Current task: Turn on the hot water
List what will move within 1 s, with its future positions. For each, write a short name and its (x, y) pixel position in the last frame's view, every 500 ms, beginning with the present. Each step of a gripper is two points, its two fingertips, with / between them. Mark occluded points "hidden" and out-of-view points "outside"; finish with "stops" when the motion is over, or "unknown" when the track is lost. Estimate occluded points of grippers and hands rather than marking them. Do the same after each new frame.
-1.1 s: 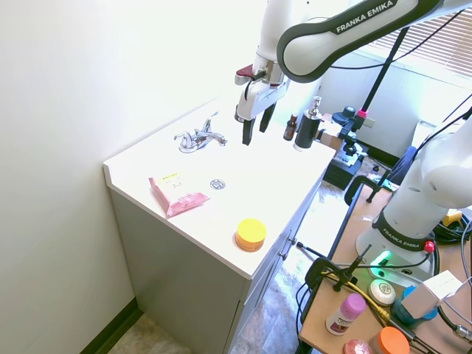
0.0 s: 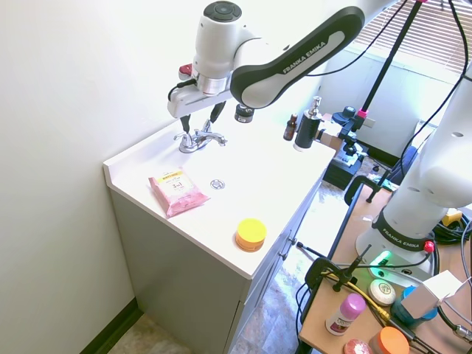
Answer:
robot gripper: (187, 133)/(212, 122) (172, 131)/(196, 121) (178, 138)/(201, 125)

